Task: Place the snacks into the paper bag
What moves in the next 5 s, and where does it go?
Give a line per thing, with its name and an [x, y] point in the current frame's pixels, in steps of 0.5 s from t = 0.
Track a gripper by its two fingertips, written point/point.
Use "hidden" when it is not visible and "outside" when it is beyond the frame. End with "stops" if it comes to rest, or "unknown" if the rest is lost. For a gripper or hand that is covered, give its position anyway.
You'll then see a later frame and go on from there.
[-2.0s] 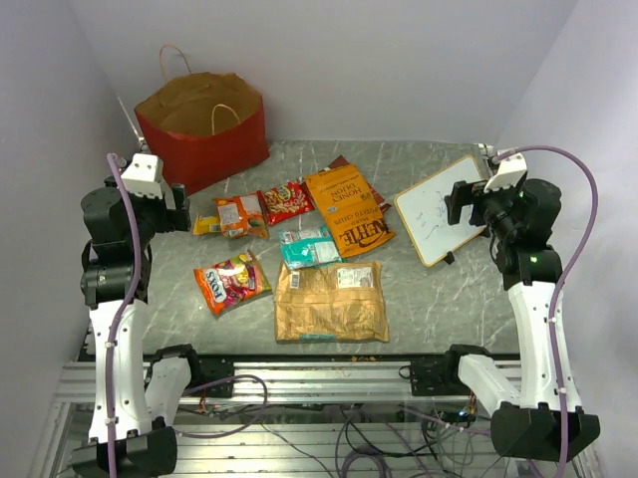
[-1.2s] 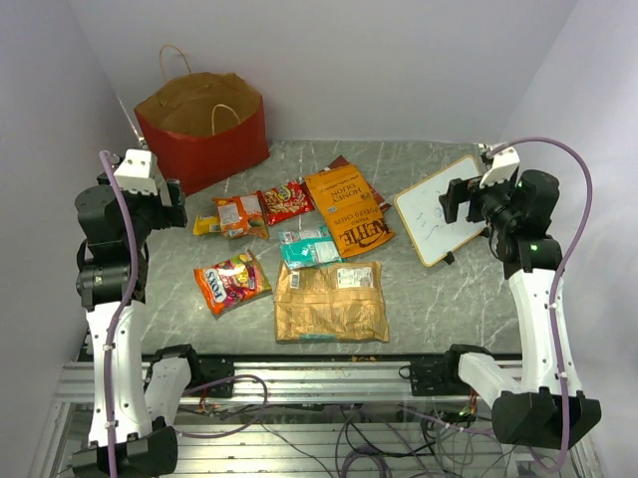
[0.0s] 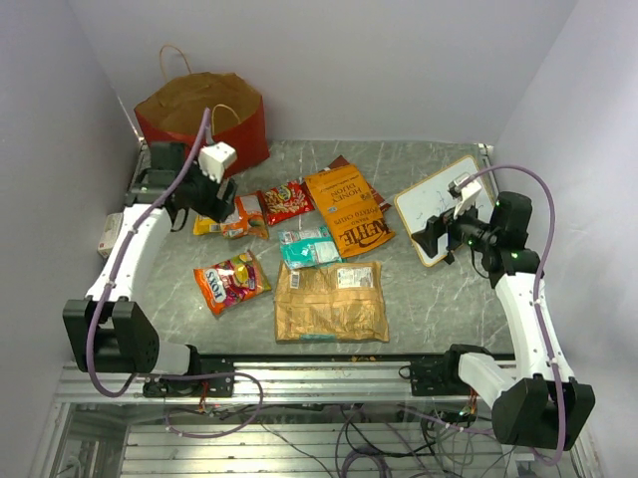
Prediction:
large gold snack bag: [331, 302] [331, 302] [331, 302] [331, 302] [330, 298] [327, 287] [318, 273] [316, 274] [318, 275] [323, 272] [325, 270]
robot's left gripper: [212, 194]/[235, 210] [283, 225]/[296, 248] [342, 260]/[340, 283] [353, 262]/[350, 283] [349, 275]/[348, 281] [345, 264]/[345, 264] [333, 245]/[333, 245] [331, 247]/[331, 248] [332, 246]/[332, 251] [315, 220]/[319, 252] [319, 239]/[321, 261]
robot's right gripper: [413, 234]/[440, 215] [409, 240]/[434, 218] [409, 241]/[435, 219] [412, 240]/[438, 219] [412, 240]/[438, 219] [404, 247]/[427, 225] [366, 249]/[380, 225] [342, 253]/[349, 230] [342, 246]/[343, 242] [347, 246]/[348, 242] [350, 247]/[351, 243]

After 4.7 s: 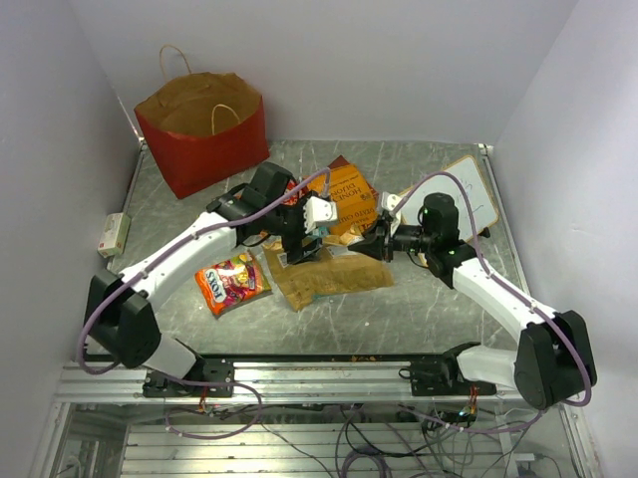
large gold snack bag: [325, 271] [326, 269] [321, 263] [292, 222] [257, 184] [219, 141] [179, 96] [179, 74] [191, 71] [205, 107] [219, 144]
red paper bag: [202, 132] [202, 132] [202, 132] [202, 132] [202, 132] [202, 132] [202, 132] [202, 132] [203, 134] [211, 146] [218, 158]
robot's left gripper: [318, 228]/[320, 259] [321, 244]/[322, 257] [319, 250]/[319, 250] [283, 208]/[283, 208] [240, 165]/[240, 165] [198, 117]/[198, 117] [167, 69]/[167, 69] [161, 39]/[161, 39] [187, 47]/[187, 47] [205, 91]/[205, 91] [220, 127]/[220, 127]
robot's right gripper: [348, 246]/[349, 242] [350, 247]/[351, 244] [355, 249]/[360, 230] [365, 245]/[375, 215] stops

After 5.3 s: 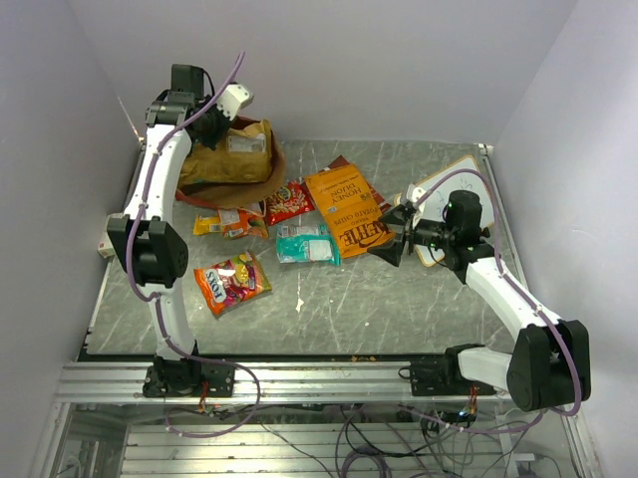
large gold snack bag: [223, 154] [222, 142] [219, 131] [212, 126] [205, 125] [200, 122] stops
red paper bag: [219, 163] [214, 155] [214, 151] [209, 144] [203, 137] [199, 132] [202, 130] stops
robot's left gripper: [222, 139]/[222, 139] [216, 127]/[216, 127] [212, 114]/[212, 114] [210, 113]/[210, 113] [212, 121]/[212, 121] [196, 119]/[203, 123] [186, 110]/[202, 118] [160, 75]/[188, 90] [157, 104]/[182, 130] [185, 121]/[202, 148] [202, 139]/[204, 142]

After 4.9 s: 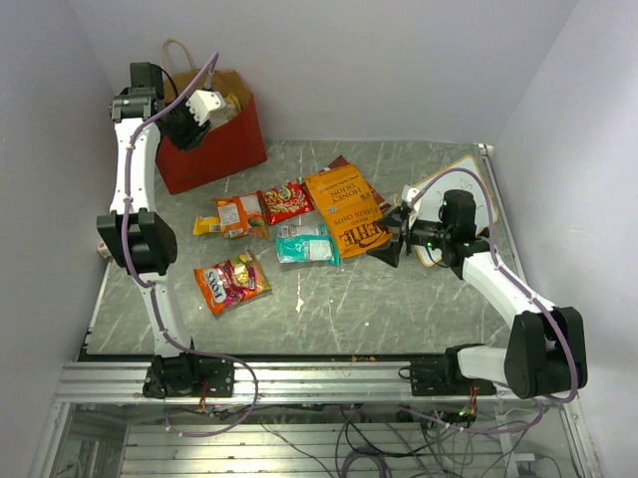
large gold snack bag: [202, 118] [202, 126] [206, 140] [211, 153] stops
red paper bag: [205, 130] [205, 138] [207, 148] [213, 164] stops
robot's left gripper: [200, 134]/[206, 145] [211, 152]/[211, 152] [224, 165]/[224, 165] [228, 178]/[228, 178] [217, 166]/[222, 171] [202, 152]/[223, 170] [194, 167]/[226, 188] [184, 184]/[218, 205] [191, 192]/[224, 212] [207, 199]/[235, 222] [240, 208]/[255, 236]
robot's right gripper: [367, 250]/[377, 222] [366, 251]/[377, 223] [366, 252]/[376, 224] [366, 252]/[376, 224] [366, 252]/[376, 224] [366, 249]/[377, 222] [350, 239]/[365, 213] [333, 244]/[348, 224] [339, 248]/[352, 233] [345, 239]/[346, 238] [351, 227]/[352, 225]

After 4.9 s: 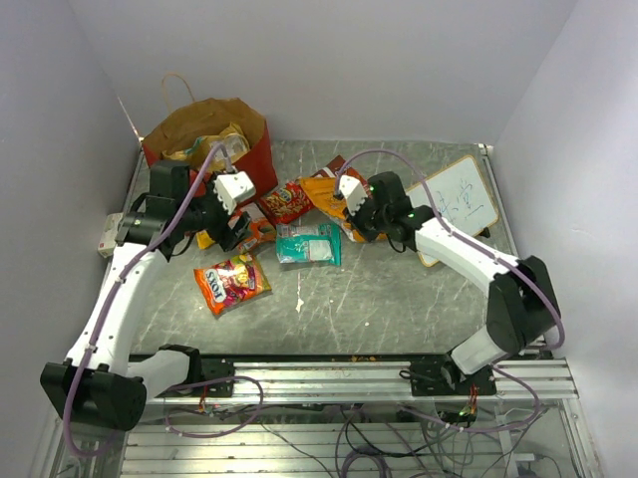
orange Kettle chips bag: [339, 206] [318, 226] [306, 241] [303, 249] [294, 252] [275, 255] [251, 227] [223, 165] [201, 120] [190, 95] [199, 103]
robot's left gripper: [237, 206]/[254, 233] [251, 202]/[259, 235] [272, 212]/[271, 251] [291, 233]/[287, 259] [289, 244]/[289, 244] [269, 242]/[269, 242] [239, 208]/[239, 208] [201, 149]/[201, 149] [177, 99]/[177, 99] [169, 66]/[169, 66] [190, 79]/[190, 79]
robot's right gripper: [352, 229]/[353, 228] [342, 232]/[343, 230] [330, 240]/[330, 238] [328, 244]/[328, 242] [328, 249]/[328, 245] [342, 242]/[345, 217] [356, 234]/[363, 210] [369, 248]/[378, 228] stops

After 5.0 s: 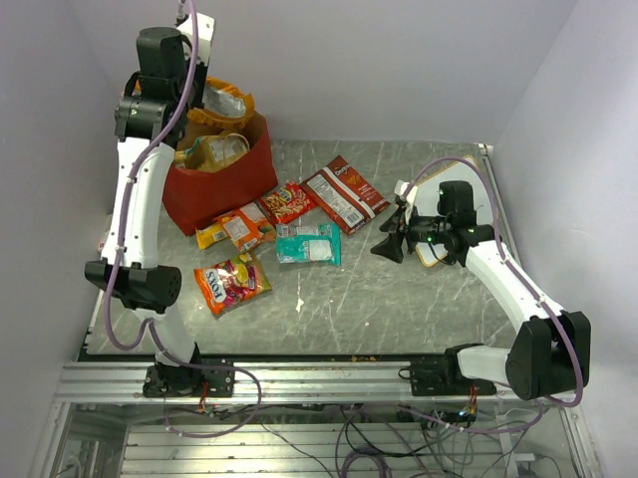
orange Kettle chips bag: [199, 104] [210, 118] [219, 135] [206, 143] [206, 142] [214, 145] [215, 154] [208, 157] [202, 160] [203, 163] [204, 166]
robot's left gripper: [191, 81]/[191, 81] [208, 103]/[208, 103] [217, 122]/[217, 122] [207, 142]/[207, 142] [214, 139]/[214, 139] [218, 131]/[218, 131] [226, 152]/[226, 152] [215, 150]/[216, 150] [209, 151]/[212, 152] [183, 131]/[198, 135] [157, 156]/[195, 166]
robot's right gripper: [371, 249]/[379, 229] [371, 250]/[379, 229] [371, 251]/[379, 231] [371, 251]/[379, 231] [371, 252]/[378, 231] [371, 252]/[378, 231] [370, 254]/[378, 233] [370, 254]/[377, 234] [369, 255]/[377, 235] [370, 253]/[378, 234] [352, 252]/[363, 230]

